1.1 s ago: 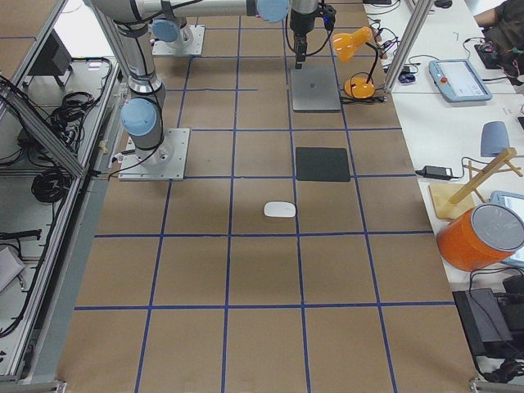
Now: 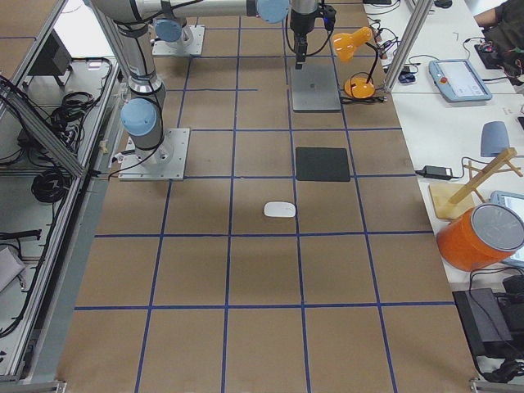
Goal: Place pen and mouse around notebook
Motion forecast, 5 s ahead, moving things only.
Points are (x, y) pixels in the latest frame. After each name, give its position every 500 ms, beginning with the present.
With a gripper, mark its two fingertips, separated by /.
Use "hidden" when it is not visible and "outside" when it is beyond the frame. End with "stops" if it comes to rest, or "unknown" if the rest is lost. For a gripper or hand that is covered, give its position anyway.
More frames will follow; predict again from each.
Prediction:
white computer mouse: (280, 210) (280, 210) (280, 210) (280, 210) (280, 210) (281, 211) (298, 191) (317, 168) (326, 159) stops
pink pen: hidden hidden (268, 16) (268, 16) (268, 16) (268, 14) (274, 28) (279, 45) (278, 60) hidden hidden
left gripper: outside outside (272, 11)/(272, 7) (270, 14)/(270, 9) (269, 17)/(269, 13) (269, 16)/(269, 12) (274, 28)/(276, 27) (279, 42)/(283, 43) (273, 61)/(280, 62) (265, 69)/(275, 71) (256, 77)/(270, 79)
right gripper: (299, 69)/(299, 63) (294, 134)/(294, 127) (290, 199)/(290, 190) (286, 215)/(286, 203) (283, 223)/(283, 207) (282, 222)/(282, 208) (299, 200)/(299, 187) (318, 176)/(318, 164) (328, 167)/(328, 154) stops

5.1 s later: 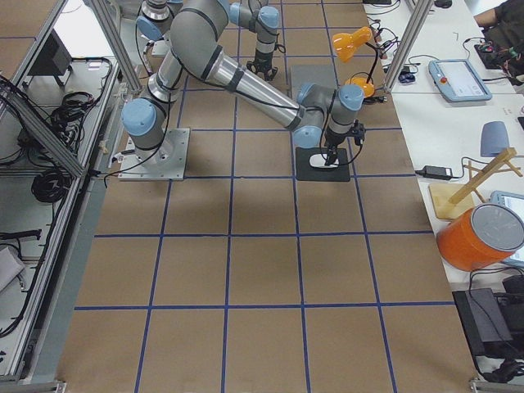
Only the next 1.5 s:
right gripper: (330, 165)/(330, 153) (322, 114)/(322, 106) (308, 92)/(308, 85) (293, 72)/(293, 66)

